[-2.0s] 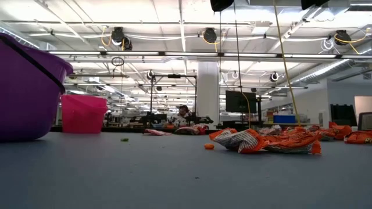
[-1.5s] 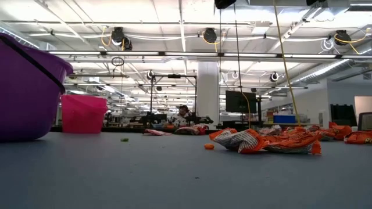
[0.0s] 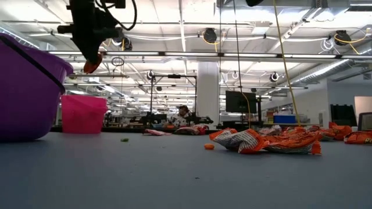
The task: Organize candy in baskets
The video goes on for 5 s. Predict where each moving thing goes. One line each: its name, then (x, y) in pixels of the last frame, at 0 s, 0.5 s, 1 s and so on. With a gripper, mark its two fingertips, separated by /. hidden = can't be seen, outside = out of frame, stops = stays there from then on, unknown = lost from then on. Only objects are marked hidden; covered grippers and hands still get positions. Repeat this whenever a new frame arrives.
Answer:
orange candy packet: (93, 63) (89, 72) (85, 78) (84, 78) (88, 78) (92, 88) hidden hidden hidden hidden hidden
robot's left gripper: (92, 64)/(93, 64) (88, 72)/(90, 72) (84, 77)/(86, 78) (83, 78)/(85, 78) (88, 78)/(90, 78) (91, 87)/(93, 87) (93, 75)/(101, 76) (124, 48)/(130, 46) (153, 46)/(158, 39) (193, 51)/(197, 39) (222, 87)/(228, 76)
robot's right gripper: outside outside outside outside outside outside/(198, 11) (209, 8)/(201, 20) outside/(230, 9) outside/(250, 12) outside/(265, 6) outside

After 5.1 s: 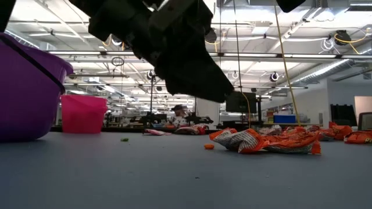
orange and white candy packet: (239, 141) (239, 141) (239, 143) (238, 143) (235, 129) (225, 61) (178, 37) (143, 52) (117, 65) (94, 76) (82, 87)
robot's left gripper: (225, 97)/(231, 88) (244, 115)/(247, 114) (241, 137)/(243, 136) (232, 147)/(233, 147) (236, 137)/(236, 137) (229, 49)/(229, 48) (180, 33)/(180, 33) (146, 47)/(146, 47) (115, 63)/(116, 63) (93, 73)/(94, 74) (83, 86)/(83, 86)

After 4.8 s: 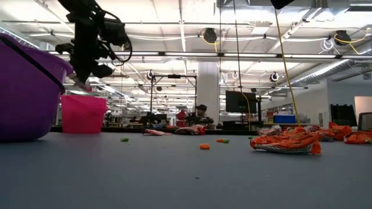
orange and white candy packet: (81, 84) (85, 91) hidden hidden hidden hidden hidden hidden hidden hidden hidden
orange candy packet: (287, 143) (287, 143) (287, 143) (287, 143) (287, 143) (287, 143) (287, 143) (287, 142) (288, 141) (276, 123) (243, 78)
robot's left gripper: (83, 82)/(84, 82) (86, 89)/(87, 90) (91, 85)/(100, 89) (125, 63)/(134, 62) (158, 37)/(165, 30) (195, 36)/(204, 23) (236, 76)/(246, 62) (257, 130)/(271, 125) (266, 147)/(271, 147) (267, 142)/(269, 142) (235, 88)/(236, 88)

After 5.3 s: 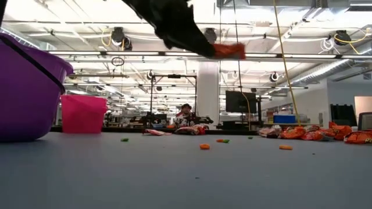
orange candy packet: (224, 51) (179, 49) (163, 44) (123, 67) (101, 78) (92, 87) hidden hidden hidden hidden hidden
robot's left gripper: (211, 53)/(212, 52) (171, 49)/(171, 49) (152, 44)/(153, 43) (116, 64)/(116, 65) (95, 75)/(96, 75) (85, 80)/(90, 82) (96, 73)/(104, 76) (110, 64)/(115, 62) (123, 33)/(122, 25) (122, 36)/(120, 31) (121, 43)/(117, 39)
robot's right gripper: outside outside outside outside outside outside outside outside (228, 27)/(230, 35) (220, 49)/(226, 54) (227, 69)/(234, 71)

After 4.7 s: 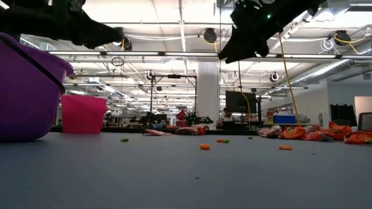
brown candy packet: (269, 133) (269, 133) (269, 133) (268, 132) (252, 118) (212, 82) (173, 47) (162, 41) (159, 38) (158, 39) (116, 22)
robot's left gripper: (122, 37)/(119, 33) (121, 44)/(119, 41) (122, 41)/(120, 38) (122, 39)/(121, 36) (122, 40)/(120, 37) (122, 36)/(121, 32) (133, 46)/(132, 35) (147, 43)/(149, 31) (160, 38)/(162, 28) (162, 34)/(163, 33) (135, 30)/(134, 28)
robot's right gripper: (220, 58)/(226, 63) (239, 80)/(246, 80) (262, 109)/(270, 108) (270, 134)/(279, 131) (269, 129)/(269, 129) (211, 79)/(211, 79) (174, 55)/(174, 55) (162, 50)/(162, 50) (159, 47)/(159, 47) (161, 44)/(163, 47) (194, 48)/(194, 52)

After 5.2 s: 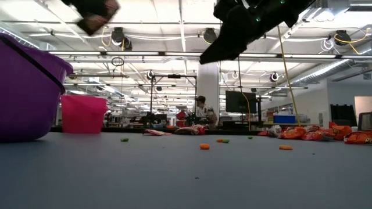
brown candy packet: (99, 16) (44, 29) (40, 44) hidden hidden hidden hidden hidden hidden hidden hidden
robot's left gripper: (109, 19)/(107, 16) (55, 40)/(53, 37) (46, 54)/(44, 51) (60, 51)/(53, 37) (132, 18)/(132, 12) (167, 56)/(170, 56) (181, 92)/(184, 93) (184, 117)/(187, 117) (182, 121)/(182, 124) (184, 127)/(183, 131) (186, 130)/(185, 131)
robot's right gripper: (202, 59)/(201, 63) (206, 64)/(205, 68) (206, 65)/(205, 68) (205, 64)/(204, 67) (209, 69)/(208, 72) (219, 80)/(217, 82) (225, 85)/(223, 87) (225, 85)/(223, 87) (223, 84)/(222, 86) (221, 82)/(220, 84) (221, 82)/(220, 84)

